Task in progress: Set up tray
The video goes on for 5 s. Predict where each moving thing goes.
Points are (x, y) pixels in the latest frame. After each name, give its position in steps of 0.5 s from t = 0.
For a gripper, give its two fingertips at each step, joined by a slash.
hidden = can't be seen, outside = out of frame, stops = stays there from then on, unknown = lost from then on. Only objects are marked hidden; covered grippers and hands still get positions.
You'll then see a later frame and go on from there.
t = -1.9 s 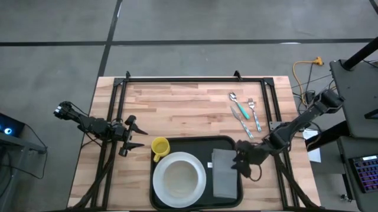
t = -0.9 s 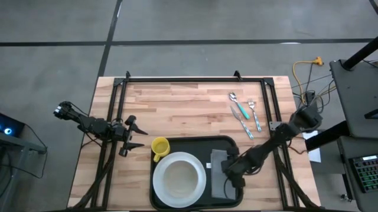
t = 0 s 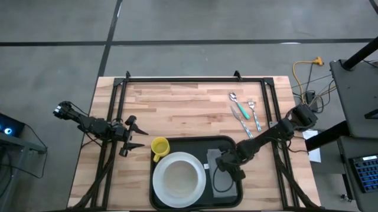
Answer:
robot's right gripper: (227, 168)/(224, 162) (224, 168)/(222, 163) (219, 160)/(219, 155) (222, 146)/(225, 142) (226, 136)/(230, 134) (240, 121)/(244, 121) (256, 119)/(261, 119) (253, 115)/(258, 114) (252, 114)/(256, 113) (254, 121)/(258, 121) (255, 117)/(259, 116)

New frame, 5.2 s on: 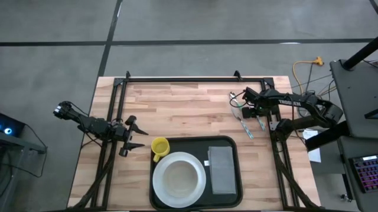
fork with patterned handle: (257, 115) (255, 115) (254, 115) (257, 114) (255, 120) (249, 134) (240, 150) (227, 164) (225, 168) (223, 171) (223, 171)
robot's right gripper: (255, 116)/(259, 116) (253, 121)/(256, 120) (255, 120)/(255, 120) (259, 119)/(260, 119) (254, 122)/(254, 122) (250, 138)/(250, 139) (240, 151)/(240, 151) (227, 167)/(227, 167) (222, 172)/(222, 172) stops

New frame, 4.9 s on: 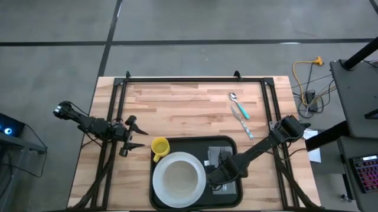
robot's right gripper: (224, 174)/(224, 174) (223, 174)/(223, 174) (222, 176)/(224, 176) (222, 177)/(226, 177) (221, 178)/(226, 177) (221, 178)/(225, 176) (217, 169)/(221, 168) (214, 153)/(218, 152) (221, 138)/(226, 137) (231, 125)/(235, 124) (238, 117)/(242, 116)

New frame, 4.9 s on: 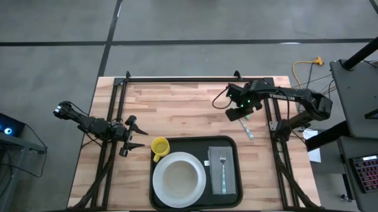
spoon with teal handle: (239, 105) (239, 105) (239, 105) (239, 105) (238, 106) (238, 106) (239, 104) (237, 113) (233, 130) (227, 150) (219, 164)
robot's right gripper: (238, 119)/(241, 117) (241, 112)/(244, 110) (241, 106)/(243, 105) (240, 111)/(244, 109) (239, 112)/(243, 110) (240, 112)/(242, 111) (240, 110)/(242, 110) (237, 117)/(239, 117) (235, 134)/(237, 134) (229, 158)/(230, 158) (217, 171)/(219, 171)

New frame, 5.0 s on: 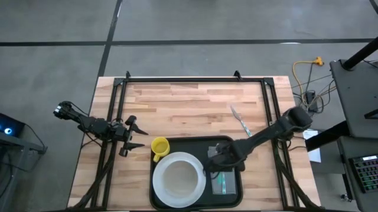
spoon with teal handle: (219, 164) (212, 171) (216, 173) stops
robot's right gripper: (218, 171)/(220, 171) (210, 178)/(212, 178) (215, 179)/(217, 179) (216, 178)/(218, 178) (214, 180)/(216, 180) (213, 180)/(219, 180) (213, 181)/(217, 181) (221, 174)/(226, 174) (221, 169)/(225, 168) (239, 149)/(243, 148) (254, 137)/(257, 135)

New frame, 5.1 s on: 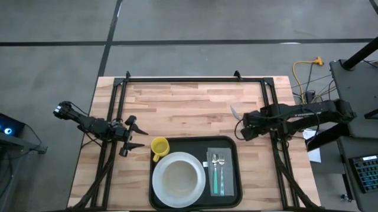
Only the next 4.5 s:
knife with patterned handle: (242, 122) (242, 122) (242, 122) (242, 122) (242, 122) (242, 122) (242, 126) (238, 134) (229, 147) (227, 161)
robot's right gripper: (253, 135)/(256, 134) (251, 131)/(253, 129) (246, 129)/(248, 128) (244, 131)/(246, 130) (243, 130)/(245, 129) (244, 131)/(245, 130) (243, 133)/(243, 133) (239, 143)/(239, 143) (230, 155)/(231, 155) (226, 172)/(226, 172)

